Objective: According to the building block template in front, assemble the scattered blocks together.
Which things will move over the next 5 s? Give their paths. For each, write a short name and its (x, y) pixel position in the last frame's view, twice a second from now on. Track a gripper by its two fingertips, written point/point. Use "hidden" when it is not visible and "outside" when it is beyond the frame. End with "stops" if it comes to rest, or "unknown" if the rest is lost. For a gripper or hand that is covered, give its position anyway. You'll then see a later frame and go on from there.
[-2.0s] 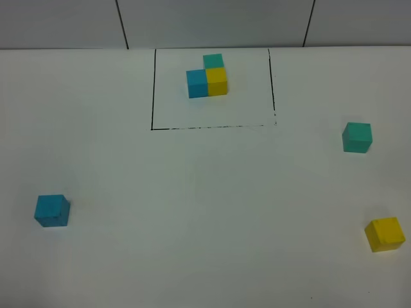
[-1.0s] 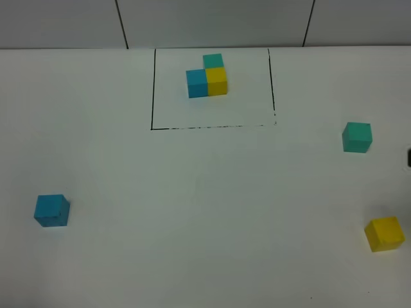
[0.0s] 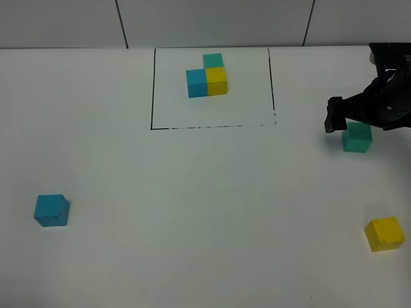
green cube: (357, 137) (357, 137) (357, 137) (358, 139) (337, 143) (290, 148) (247, 152) (247, 157) stops
right gripper: (329, 131)/(387, 129) (330, 136)/(387, 133) (332, 140)/(385, 138) (341, 143)/(378, 141) (327, 148)/(349, 141) (286, 156)/(296, 142) (248, 164)/(248, 143) (247, 169)/(247, 148) stops

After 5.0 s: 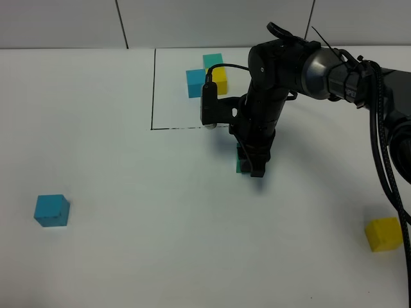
yellow cube: (385, 234) (385, 234) (385, 234) (385, 234) (385, 234) (385, 234) hidden hidden (284, 207) (242, 194) (246, 186)
right gripper: (247, 170)/(247, 149) (259, 178)/(262, 137) (311, 178)/(333, 149) (366, 220)/(410, 214) (365, 237)/(410, 233) (364, 248)/(407, 244) (365, 253)/(394, 249) (331, 236)/(361, 232) (273, 219)/(302, 219) (229, 206)/(256, 206) (233, 198)/(260, 198)

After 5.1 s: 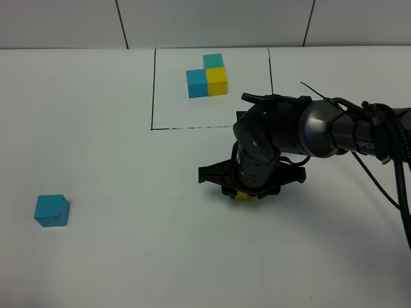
yellow cube: (247, 185) (247, 184) (249, 183) (250, 181) (250, 180) (250, 179) stops
right gripper: (233, 197)/(261, 197) (234, 197)/(262, 197) (236, 196)/(263, 195) (237, 195)/(264, 193) (237, 195)/(264, 192) (237, 194)/(264, 191) (238, 192)/(265, 190) (238, 191)/(265, 190) (230, 189)/(270, 188) (230, 175)/(293, 174) (250, 158)/(317, 157)

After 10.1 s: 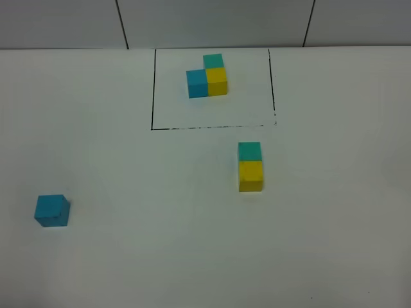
left gripper: outside outside outside outside outside outside outside outside (51, 195)/(0, 194) (60, 210)/(6, 211) (69, 204)/(17, 207)

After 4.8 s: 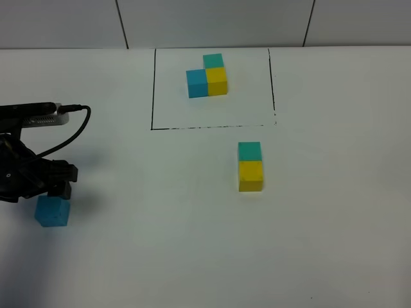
blue cube: (52, 210) (52, 210) (52, 210) (66, 191) (116, 160) (178, 148) (205, 159) (211, 164) (218, 170) (222, 174) (223, 174)
left gripper: (67, 198)/(13, 201) (73, 214)/(22, 216) (65, 218)/(35, 219) (74, 200)/(51, 191) (118, 175)/(111, 155) (175, 162)/(175, 141) (201, 171)/(204, 150) (209, 177)/(211, 156) (217, 183)/(217, 162) (221, 186)/(221, 165) (222, 187)/(222, 166)

